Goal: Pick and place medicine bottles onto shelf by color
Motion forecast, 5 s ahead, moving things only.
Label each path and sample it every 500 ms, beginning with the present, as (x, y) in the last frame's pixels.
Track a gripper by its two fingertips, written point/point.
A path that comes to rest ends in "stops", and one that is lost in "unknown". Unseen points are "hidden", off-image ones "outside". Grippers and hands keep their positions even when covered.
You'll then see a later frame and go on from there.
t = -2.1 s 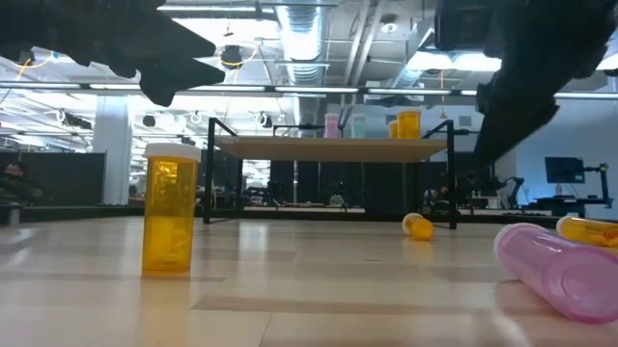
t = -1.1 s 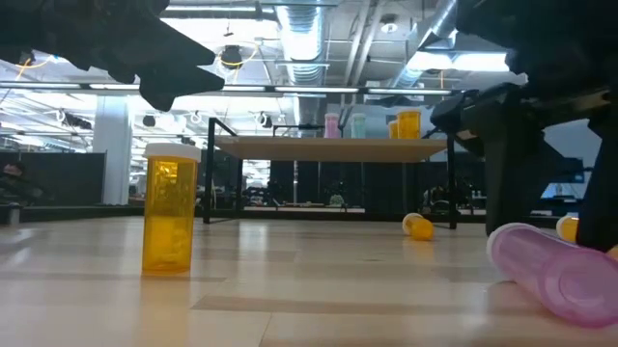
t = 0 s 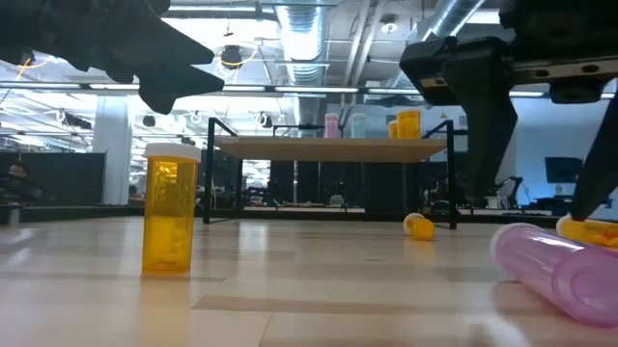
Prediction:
pink medicine bottle: (562, 273) (563, 273) (563, 273) (558, 272) (510, 264) (428, 251) (377, 245) (385, 244) (382, 244) (376, 244) (378, 218)
robot's left gripper: (222, 83)/(212, 60) (227, 19)/outside (265, 41)/(247, 11) (262, 43)/(242, 14) (263, 44)/(243, 18) (262, 43)/(242, 16) (256, 49)/(233, 21) (255, 41)/(234, 13) (220, 10)/outside stops
robot's right gripper: (573, 217)/(474, 198) (565, 132)/(499, 145) (542, 137)/(544, 165) outside (547, 254)/(589, 281) (468, 253)/(486, 261) (370, 215)/(394, 227) (380, 138)/(403, 155) (361, 187)/(388, 189) (381, 244)/(407, 240) (392, 265)/(406, 260)

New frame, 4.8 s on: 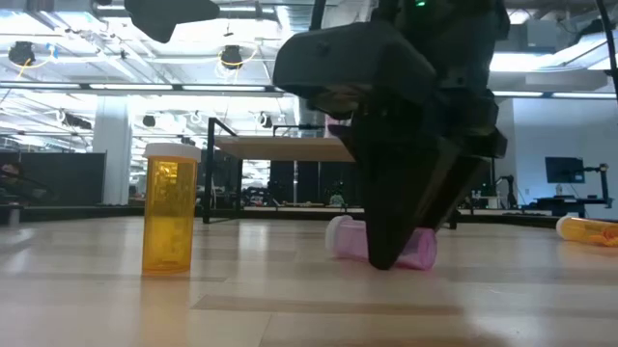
pink medicine bottle: (380, 243) (374, 181) (358, 77) hidden hidden hidden hidden hidden hidden hidden hidden
robot's left gripper: (216, 12)/outside (216, 11)/outside outside outside outside outside outside outside outside outside outside
robot's right gripper: (383, 269)/(407, 263) (388, 218)/(398, 217) (348, 18)/(357, 26) outside outside outside outside outside outside outside outside

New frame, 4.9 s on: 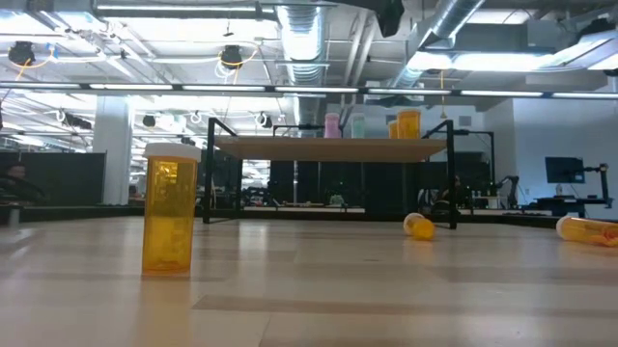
pink medicine bottle: hidden (315, 13) (320, 45) (324, 84) (328, 106) (331, 105) (329, 120) (333, 122) stops
robot's left gripper: outside (306, 7)/outside (314, 40)/(315, 35) (315, 90)/(316, 88) (325, 99)/(327, 97) (329, 98)/(329, 95) (325, 109)/(326, 106) (325, 110)/(326, 106) (308, 104)/(307, 101) (291, 35)/(288, 25) (259, 27)/(256, 14)
robot's right gripper: outside outside/(362, 4) outside outside/(422, 2) (426, 26)/(429, 38) (413, 47)/(421, 53) (413, 47)/(421, 52) (412, 45)/(419, 51) (411, 44)/(419, 51) (414, 48)/(423, 55) (437, 58)/(448, 71)

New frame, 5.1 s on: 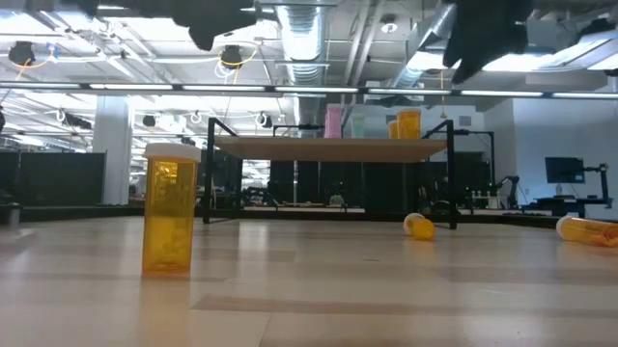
slim amber medicine bottle: (592, 231) (592, 231) (592, 231) (589, 231) (585, 231) (531, 181) (405, 55) (359, 21) (305, 17) (288, 27) (277, 34)
robot's left gripper: (256, 20)/(253, 6) (251, 39)/(248, 28) (251, 38)/(249, 27) (251, 41)/(248, 30) (250, 43)/(247, 33) (251, 41)/(248, 30) (265, 4)/outside (294, 4)/outside (288, 11)/outside (275, 30)/(267, 15) (269, 37)/(262, 23)
robot's right gripper: (444, 69)/(455, 85) (514, 160)/(532, 166) (563, 198)/(598, 203) (578, 239)/(614, 239) (595, 248)/(615, 246) (570, 219)/(583, 221) (403, 67)/(406, 77) (355, 36)/(357, 43) (300, 35)/(305, 40) (275, 56)/(281, 59) (276, 51)/(282, 55)

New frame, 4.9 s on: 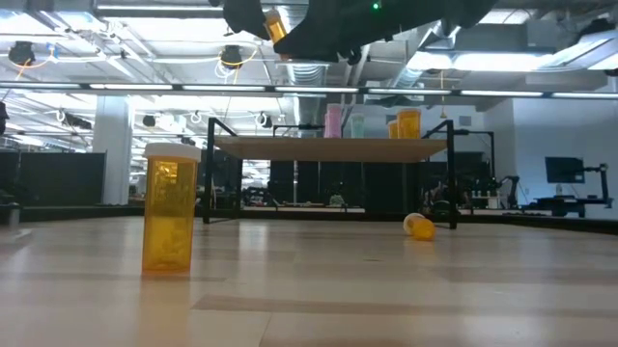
slim amber medicine bottle: (277, 34) (276, 35) (276, 35) (275, 37) (273, 43) (266, 60) (268, 78) (280, 105) (285, 124) (289, 129) (288, 130)
robot's left gripper: (269, 38)/(262, 24) (272, 30)/(264, 13) (274, 26)/(267, 13) (272, 24)/(268, 16) (266, 33)/(262, 26) (259, 47)/(257, 43) (262, 71)/(262, 69) (275, 99)/(276, 97) (282, 113)/(283, 112) (285, 120)/(286, 118) (282, 121)/(283, 119)
robot's right gripper: (276, 50)/(282, 54) (276, 51)/(282, 55) (276, 51)/(282, 55) (276, 51)/(283, 55) (275, 54)/(285, 61) (303, 62)/(316, 68) (325, 58)/(336, 65) (337, 78)/(348, 83) stops

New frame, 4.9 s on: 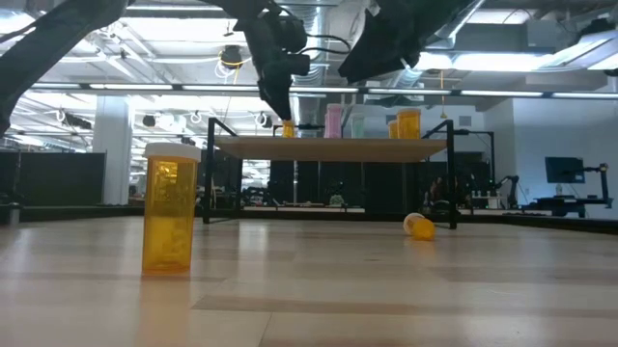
short amber medicine bottle: (418, 227) (418, 227) (418, 227) (420, 227) (425, 227) (419, 212) (374, 142) (331, 72) (319, 45) (317, 32) (314, 28)
robot's left gripper: (285, 120)/(287, 118) (272, 86)/(273, 84) (275, 5)/outside outside (258, 2)/outside (259, 1)/outside outside (282, 2)/outside (307, 30)/(298, 12) (308, 25)/(297, 3) (309, 27)/(300, 6)
robot's right gripper: (340, 75)/(349, 81) (340, 74)/(349, 80) (383, 80)/(394, 88) (408, 177)/(429, 187) (409, 233)/(436, 240) (434, 243)/(447, 244) (363, 149)/(372, 156) (314, 55)/(320, 65) (312, 49)/(317, 58) (309, 35)/(313, 43) (307, 32)/(312, 40)

